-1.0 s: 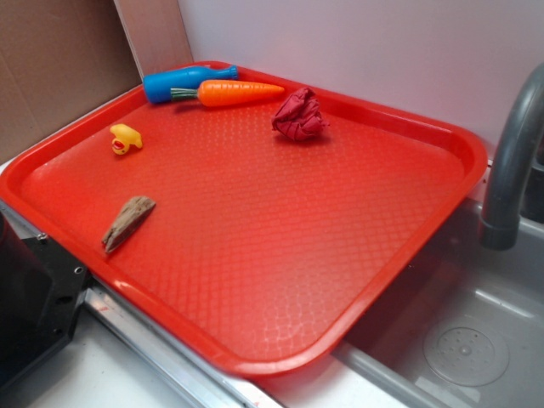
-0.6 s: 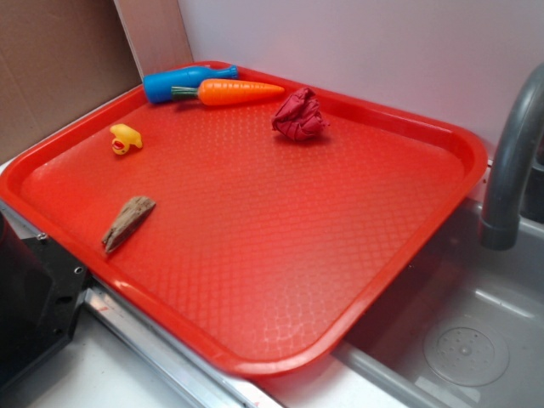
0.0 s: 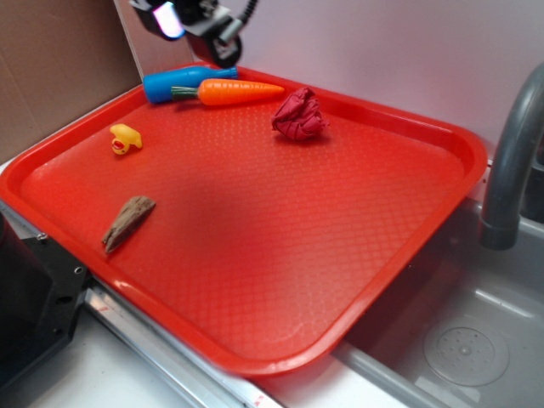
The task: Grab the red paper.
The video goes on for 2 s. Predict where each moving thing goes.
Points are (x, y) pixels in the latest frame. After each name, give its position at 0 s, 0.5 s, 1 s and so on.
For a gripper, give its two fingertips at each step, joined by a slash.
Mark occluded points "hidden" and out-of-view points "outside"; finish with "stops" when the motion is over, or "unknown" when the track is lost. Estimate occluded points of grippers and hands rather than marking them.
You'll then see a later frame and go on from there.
crumpled red paper: (299, 115) (292, 109) (256, 82) (219, 55) (183, 27)
black robot gripper: (162, 33)/(224, 62) (225, 77)/(283, 109) (202, 59)/(260, 87) (179, 40)/(237, 64) (156, 22)/(214, 42)

